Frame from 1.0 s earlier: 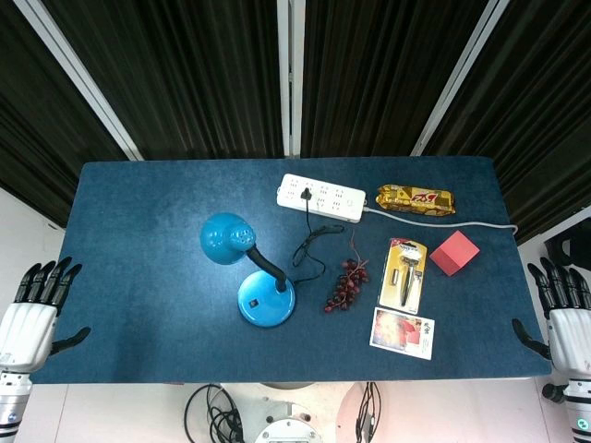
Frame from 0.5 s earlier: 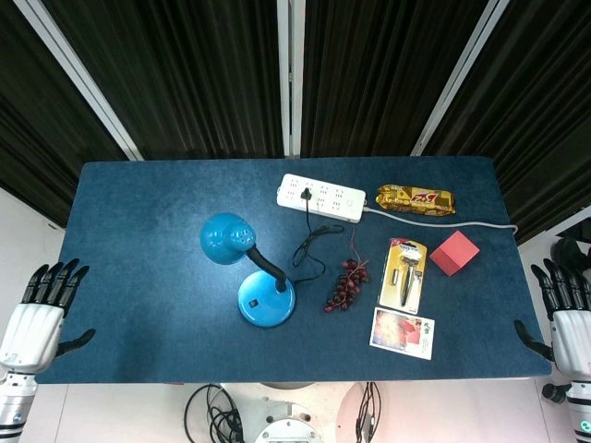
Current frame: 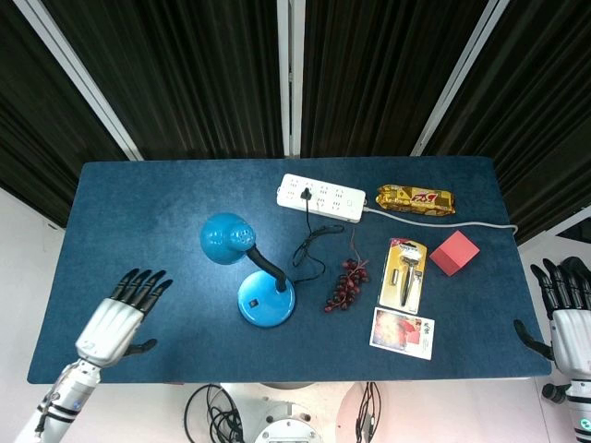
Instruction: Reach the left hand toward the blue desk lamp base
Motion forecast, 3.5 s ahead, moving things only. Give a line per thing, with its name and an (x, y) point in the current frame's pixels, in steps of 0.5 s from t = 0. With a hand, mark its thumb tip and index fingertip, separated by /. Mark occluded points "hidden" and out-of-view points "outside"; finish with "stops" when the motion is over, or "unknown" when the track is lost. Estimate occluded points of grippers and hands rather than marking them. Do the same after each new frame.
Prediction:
left robot hand: (155, 341)/(171, 281) (216, 330)/(238, 293) (225, 330)/(248, 296) (228, 334)/(256, 303) (229, 332)/(256, 303) (231, 332)/(256, 303) (196, 312)/(211, 279) (93, 317)/(88, 260)
right robot hand: (515, 321)/(532, 266) (522, 323)/(539, 268) (525, 324)/(543, 269) (523, 324)/(541, 269) (525, 324)/(542, 269) (525, 324)/(544, 269) (531, 323)/(551, 268) (513, 325)/(525, 269)

